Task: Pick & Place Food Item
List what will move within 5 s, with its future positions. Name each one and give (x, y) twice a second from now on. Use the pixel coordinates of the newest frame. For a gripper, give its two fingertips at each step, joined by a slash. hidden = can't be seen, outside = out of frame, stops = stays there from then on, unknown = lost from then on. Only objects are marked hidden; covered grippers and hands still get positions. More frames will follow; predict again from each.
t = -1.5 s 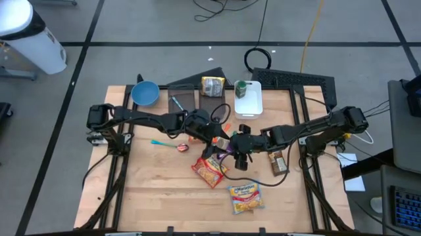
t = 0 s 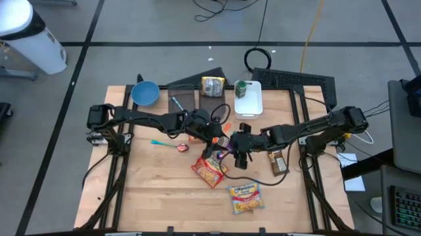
spice bottle with purple label: (226, 145) (225, 143) (223, 142) (222, 139) (223, 133) (224, 128) stops
robot's left gripper: (230, 141)/(228, 150) (230, 142)/(227, 151) (226, 140)/(223, 149) (220, 133)/(216, 142) (222, 124)/(218, 133) stops
robot's right gripper: (228, 153)/(230, 144) (227, 154)/(229, 142) (234, 141)/(237, 128) (240, 148)/(242, 134) (233, 144)/(237, 135) (234, 141)/(239, 133) (235, 136)/(241, 128) (232, 139)/(238, 131) (228, 138)/(234, 129) stops

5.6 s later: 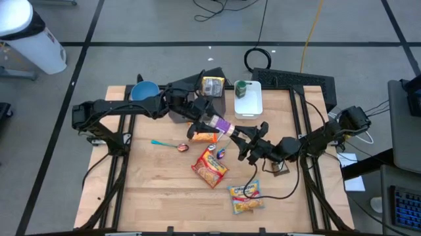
spice bottle with purple label: (224, 127) (226, 123) (228, 119) (234, 104) (243, 74) (239, 71) (247, 76) (255, 81) stops
robot's left gripper: (224, 121)/(219, 132) (225, 119)/(219, 131) (224, 120)/(218, 132) (219, 122)/(215, 132) (209, 132)/(205, 140) (202, 138)/(198, 145) (201, 140)/(198, 147) (200, 138)/(197, 144) stops
robot's right gripper: (230, 135)/(235, 128) (230, 133)/(236, 126) (234, 129)/(241, 122) (239, 114)/(246, 108) (248, 87)/(255, 79) (244, 82)/(249, 72) (248, 83)/(253, 75) (257, 89)/(260, 81) (257, 94)/(260, 86) (258, 88)/(261, 81) (255, 89)/(258, 83)

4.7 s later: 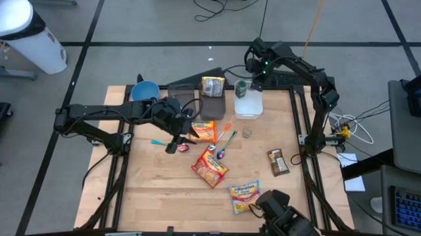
spice bottle with purple label: (254, 80) (254, 82) (253, 84) (253, 87) (254, 86) (254, 88) (254, 94) (254, 101) stops
robot's left gripper: (199, 137)/(197, 143) (199, 137)/(197, 143) (199, 137)/(197, 143) (199, 138)/(197, 144) (199, 138)/(197, 143) (199, 137)/(197, 143) (199, 138)/(197, 143) (199, 138)/(197, 143) (199, 137)/(197, 143) (207, 128)/(206, 134) (200, 123)/(200, 128)
robot's right gripper: (256, 86)/(258, 80) (256, 89)/(258, 83) (254, 88)/(256, 82) (254, 90)/(256, 84) (254, 89)/(257, 82) (251, 83)/(254, 75) (250, 86)/(253, 78) (250, 83)/(253, 75) (248, 81)/(251, 73) (234, 75)/(238, 67) (239, 92)/(242, 83)

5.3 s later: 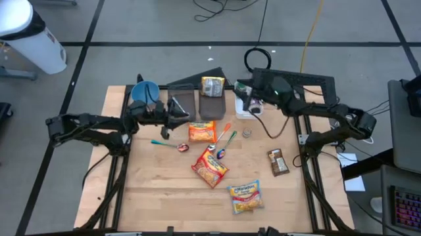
spice bottle with purple label: (255, 104) (255, 104) (255, 104) (255, 104) (255, 104) (255, 104) (255, 104) (256, 104) (254, 102) (249, 96) (244, 97)
robot's left gripper: (189, 116)/(188, 121) (181, 111)/(180, 116) (180, 110)/(179, 116) (180, 110)/(179, 116) (181, 113)/(180, 119) (181, 115)/(180, 120) (181, 115)/(180, 120) (181, 115)/(181, 121) (181, 115)/(181, 120) (181, 115)/(181, 120) (183, 110)/(183, 115)
robot's right gripper: (232, 89)/(237, 80) (240, 84)/(246, 78) (245, 103)/(251, 98) (248, 104)/(255, 99) (249, 103)/(256, 98) (249, 105)/(257, 101) (247, 105)/(255, 101) (247, 109)/(254, 105) (248, 106)/(252, 103) (242, 100)/(247, 96) (241, 97)/(244, 93)

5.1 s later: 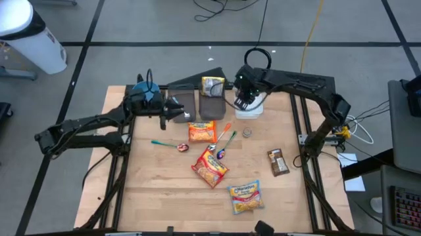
spice bottle with purple label: (243, 97) (231, 100) (222, 102) (222, 101) (222, 99) (222, 98) (222, 98) (222, 97) (221, 97) (219, 98) (216, 98)
robot's left gripper: (184, 107)/(185, 111) (198, 100)/(200, 105) (209, 94)/(211, 103) (215, 93)/(218, 102) (218, 94)/(222, 105) (217, 93)/(220, 102) (218, 94)/(220, 101) (218, 94)/(220, 101) (215, 94)/(218, 101) (204, 89)/(204, 97) (206, 91)/(205, 98)
robot's right gripper: (239, 97)/(243, 93) (224, 105)/(225, 99) (221, 106)/(222, 99) (222, 105)/(222, 98) (221, 102)/(222, 95) (221, 102)/(222, 95) (221, 102)/(222, 95) (221, 104)/(223, 94) (226, 104)/(228, 91) (234, 106)/(238, 94) (232, 115)/(237, 104)

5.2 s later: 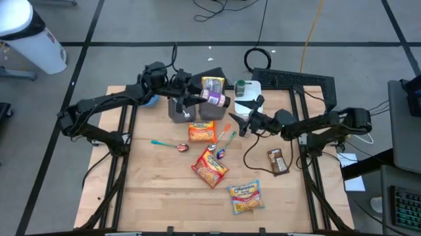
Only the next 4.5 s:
spice bottle with purple label: (215, 98) (216, 99) (216, 100) (216, 101) (217, 98) (218, 95) (222, 89) (235, 71) (243, 66) (249, 72)
robot's left gripper: (208, 93)/(206, 100) (209, 94)/(207, 102) (209, 95)/(207, 102) (209, 94)/(207, 102) (209, 92)/(208, 102) (209, 88)/(208, 100) (197, 81)/(198, 94) (192, 91)/(194, 103) (193, 94)/(194, 108) (193, 95)/(194, 108)
robot's right gripper: (229, 113)/(235, 102) (224, 108)/(231, 97) (222, 107)/(229, 97) (222, 109)/(227, 100) (223, 108)/(227, 100) (224, 105)/(230, 97) (227, 99)/(232, 91) (237, 80)/(240, 70) (248, 69)/(251, 59) (253, 77)/(255, 68)

